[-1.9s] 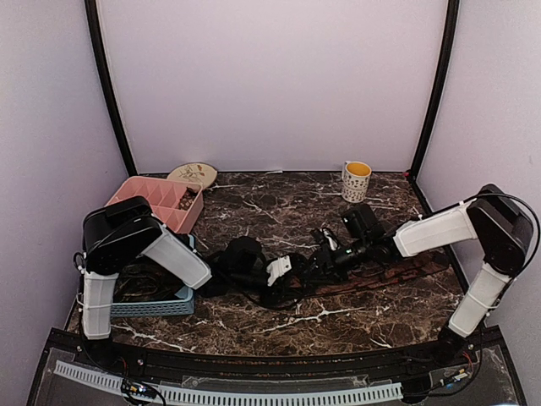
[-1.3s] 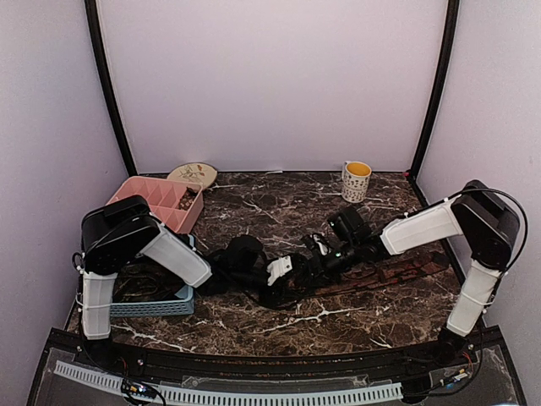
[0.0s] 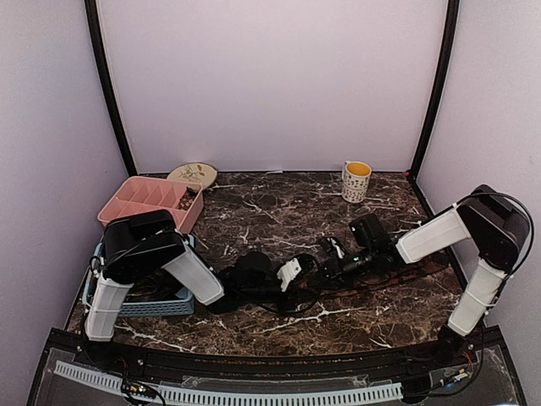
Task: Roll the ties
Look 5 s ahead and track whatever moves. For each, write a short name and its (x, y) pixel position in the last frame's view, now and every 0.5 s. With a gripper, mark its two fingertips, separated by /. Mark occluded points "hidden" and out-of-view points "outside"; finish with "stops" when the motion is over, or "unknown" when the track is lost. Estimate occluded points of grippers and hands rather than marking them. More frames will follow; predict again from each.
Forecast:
dark red patterned tie: (376, 278) (374, 279) (372, 281) (371, 281) (370, 282) (369, 283) stops
left gripper: (308, 295)/(311, 283) (306, 296)/(309, 284) (305, 297)/(307, 285) (300, 296)/(303, 284) (300, 295)/(302, 283) (298, 302)/(303, 279) (300, 305)/(306, 278) (308, 298)/(312, 285) (310, 293)/(313, 282) (306, 294)/(310, 280) (310, 304)/(314, 280)

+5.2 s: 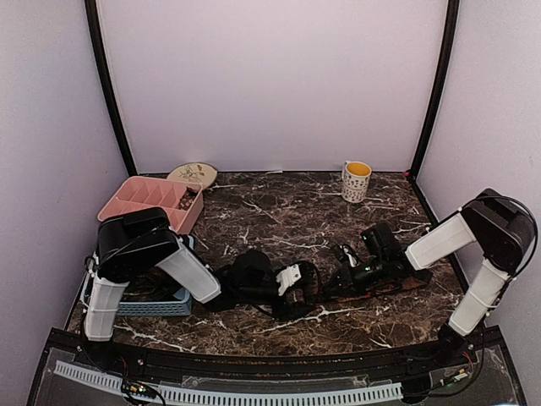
dark red patterned tie: (367, 285) (362, 286) (360, 287) (358, 287) (357, 287) (354, 286) (352, 285) (351, 285) (349, 285) (348, 288) (345, 292)
left gripper: (311, 309)/(316, 280) (303, 298)/(307, 285) (302, 297)/(305, 285) (300, 298)/(304, 282) (299, 307)/(306, 279) (302, 299)/(306, 285) (298, 295)/(302, 283) (298, 296)/(302, 283) (296, 305)/(303, 277) (301, 308)/(307, 280) (298, 296)/(301, 284)
right gripper: (324, 293)/(321, 288) (318, 290)/(315, 283) (311, 287)/(306, 278) (309, 288)/(306, 281) (320, 292)/(317, 287) (319, 291)/(317, 285) (315, 287)/(312, 280) (307, 287)/(303, 279) (311, 291)/(308, 286) (319, 292)/(317, 287) (317, 291)/(315, 285)

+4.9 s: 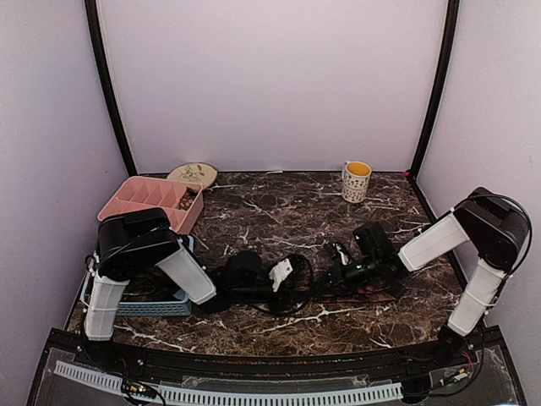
dark red patterned tie: (346, 292) (342, 295) (342, 296) (343, 296) (343, 295) (334, 289) (328, 284) stops
left gripper: (299, 296)/(303, 283) (293, 298)/(296, 286) (292, 298)/(296, 285) (294, 305)/(299, 280) (300, 310)/(304, 277) (293, 302)/(298, 280) (289, 295)/(293, 282) (292, 296)/(296, 283) (293, 300)/(298, 279) (297, 301)/(302, 276) (303, 298)/(308, 276)
right gripper: (318, 291)/(315, 286) (315, 290)/(312, 283) (307, 287)/(303, 279) (312, 292)/(309, 287) (320, 294)/(318, 289) (310, 289)/(308, 284) (304, 285)/(301, 280) (308, 283)/(303, 275) (305, 286)/(301, 280) (308, 288)/(305, 283) (318, 288)/(316, 283)

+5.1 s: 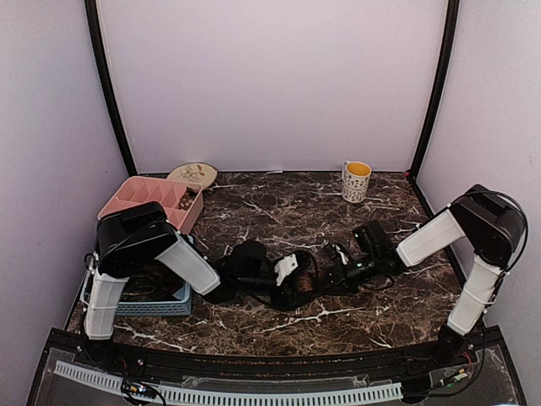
dark red patterned tie: (325, 284) (318, 288) (313, 291) stops
left gripper: (304, 297)/(309, 276) (296, 298)/(300, 281) (286, 301)/(291, 284) (285, 299)/(289, 283) (285, 299)/(289, 282) (285, 299)/(289, 282) (286, 299)/(290, 282) (288, 299)/(292, 281) (290, 301)/(295, 276) (295, 301)/(298, 272) (300, 301)/(302, 270)
right gripper: (320, 288)/(318, 283) (321, 287)/(317, 281) (320, 286)/(316, 281) (322, 285)/(315, 279) (313, 288)/(308, 282) (303, 285)/(299, 278) (298, 279)/(293, 270) (297, 281)/(292, 274) (296, 283)/(292, 277) (303, 287)/(299, 282) (314, 293)/(311, 288)

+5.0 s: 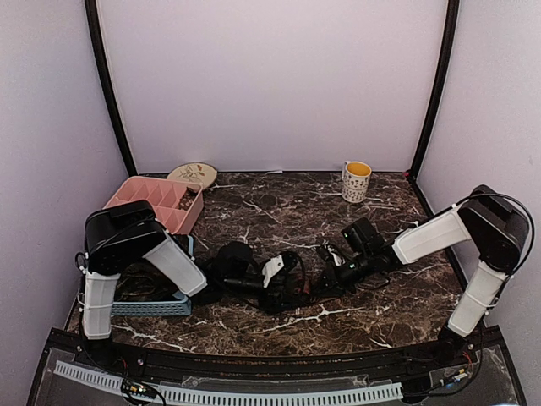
dark red patterned tie: (314, 288) (311, 286) (305, 288) stops
left gripper: (300, 301)/(302, 270) (301, 297)/(304, 274) (293, 298)/(297, 279) stops
right gripper: (314, 293)/(311, 288) (314, 292)/(312, 287) (316, 289)/(312, 282) (315, 293)/(312, 287) (310, 289)/(306, 281) (303, 282)/(298, 272) (304, 284)/(299, 274) (308, 289)/(303, 279) stops

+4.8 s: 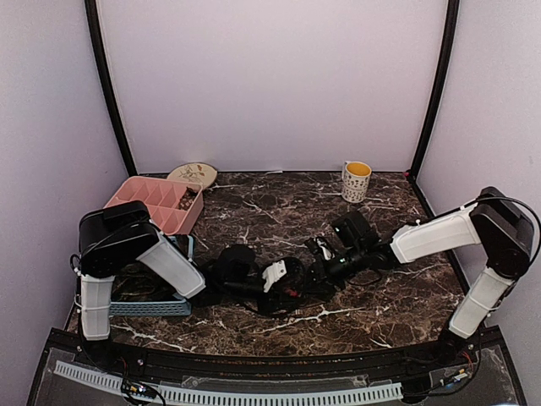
right gripper: (306, 287)/(301, 277) (308, 291)/(304, 285) (316, 292)/(313, 287) (321, 293)/(318, 287) (333, 293)/(327, 286) (319, 290)/(314, 282) stops

